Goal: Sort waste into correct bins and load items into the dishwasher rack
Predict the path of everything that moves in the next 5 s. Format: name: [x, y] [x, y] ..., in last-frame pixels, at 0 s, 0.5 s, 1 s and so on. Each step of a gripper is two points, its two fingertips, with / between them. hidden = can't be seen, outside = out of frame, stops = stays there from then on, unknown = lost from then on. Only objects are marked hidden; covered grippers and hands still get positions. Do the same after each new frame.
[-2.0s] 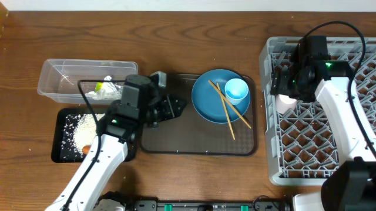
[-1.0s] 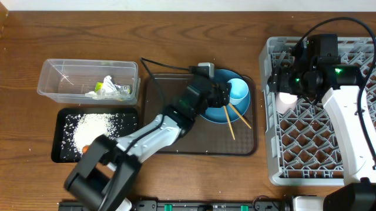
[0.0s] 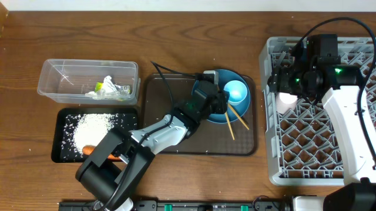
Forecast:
light blue cup: [236, 92] [234, 96] [235, 94] [215, 68] [209, 70] [208, 82] stops
robot's left gripper: [219, 93]/[229, 93] [222, 93]/[226, 93] [224, 93]/[225, 93] [206, 65]/[207, 65] [177, 71]/[177, 71] [194, 80]/[194, 80] [193, 78]/[193, 77] [193, 79]/[194, 79] [193, 79]/[194, 79] [193, 79]/[193, 79] [199, 87]/[199, 87]
robot's right gripper: [268, 82]/[292, 85] [269, 82]/[292, 85] [268, 82]/[292, 85] [270, 84]/[296, 88] [243, 89]/[258, 82] [232, 96]/[236, 79] [218, 106]/[219, 83] [210, 107]/[208, 85] [209, 103]/[208, 80] [210, 98]/[209, 82] [213, 95]/[212, 79]

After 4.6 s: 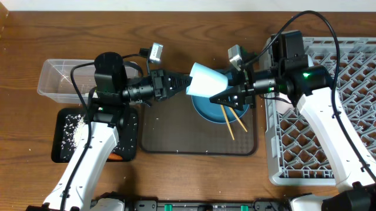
light blue cup: [207, 81] [208, 82] [208, 83] [209, 83] [211, 84] [212, 84] [226, 73] [261, 66] [312, 75] [332, 89] [332, 103]
robot's left gripper: [193, 79]/[193, 79] [199, 87]/[199, 87] [200, 89]/[201, 89] [199, 88]/[199, 88] [198, 87]/[199, 87] [198, 86]/[198, 86] [198, 87]/[200, 87] [187, 97]/[191, 95] [172, 107]/[177, 105] [168, 111]/[173, 109] [167, 112]/[173, 109]
robot's right gripper: [210, 98]/[210, 82] [213, 94]/[212, 79] [213, 94]/[212, 78] [213, 96]/[213, 77] [213, 95]/[213, 76] [213, 93]/[213, 76] [217, 87]/[219, 71] [252, 72]/[263, 67] [317, 79]/[336, 87] [333, 87]/[353, 98] [328, 99]/[345, 112]

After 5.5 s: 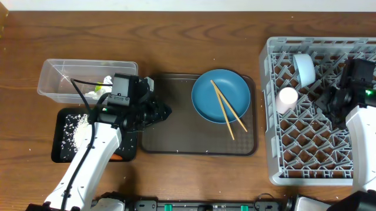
robot's left gripper: [165, 111]/[171, 109] [164, 112]/[172, 109] [163, 112]/[172, 109] [144, 106]/[163, 99] [133, 105]/[159, 96] stops
robot's right gripper: [322, 104]/[338, 118] [316, 101]/[339, 123] [310, 94]/[333, 114] [274, 80]/[290, 82] [237, 92]/[245, 89] [229, 103]/[237, 99] [229, 107]/[237, 103] [227, 108]/[235, 104] [228, 109]/[235, 106] [229, 110]/[234, 108] [229, 112]/[234, 109]

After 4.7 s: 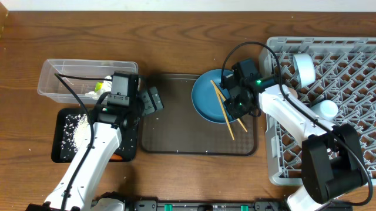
wooden chopstick: [224, 111] [224, 111] [223, 111] [249, 92] [282, 73] [320, 74] [345, 72] [344, 70] [334, 75] [325, 80] [323, 81]
robot's right gripper: [229, 110]/[234, 108] [230, 111]/[233, 110] [228, 111]/[228, 111] [233, 104]/[233, 103] [290, 86]/[290, 86] [310, 89]/[310, 89] [350, 84]/[350, 84] [343, 82]/[347, 82] [339, 86]/[343, 86] [308, 56]/[317, 56] [229, 80]/[241, 73]

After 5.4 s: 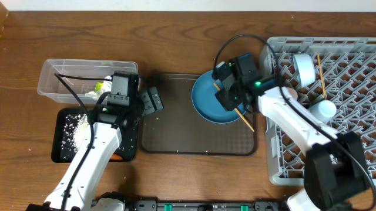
wooden chopstick: [233, 107] [235, 105] [252, 88] [306, 80] [336, 82] [338, 81] [337, 78] [330, 81] [323, 84] [323, 84] hidden
robot's right gripper: [219, 99]/[230, 90] [230, 102]/[230, 102] [230, 99]/[230, 99] [327, 62]/[327, 62] [334, 79]/[334, 79] [336, 74]/[336, 74] [336, 72]/[336, 72] [333, 71]/[337, 71] [328, 70]/[343, 68] [300, 55]/[311, 58] [237, 67]/[247, 65]

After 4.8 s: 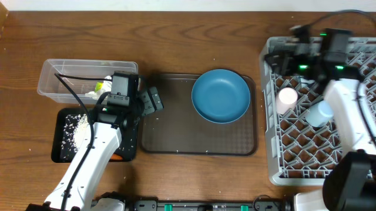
blue plate: [221, 96] [221, 96] [222, 96] [217, 93] [244, 45] [326, 43] [346, 52] [342, 59] [350, 64] [354, 59] [345, 52]
robot's right gripper: [261, 58]/[271, 58] [207, 83]/[218, 77] [188, 114]/[197, 106] [193, 110]/[193, 110] [232, 61]/[232, 61] [333, 51]/[333, 51] [343, 62]/[343, 62] [345, 67]/[345, 67] [349, 71]/[349, 71] [352, 66]/[352, 66] [341, 52]/[341, 52]

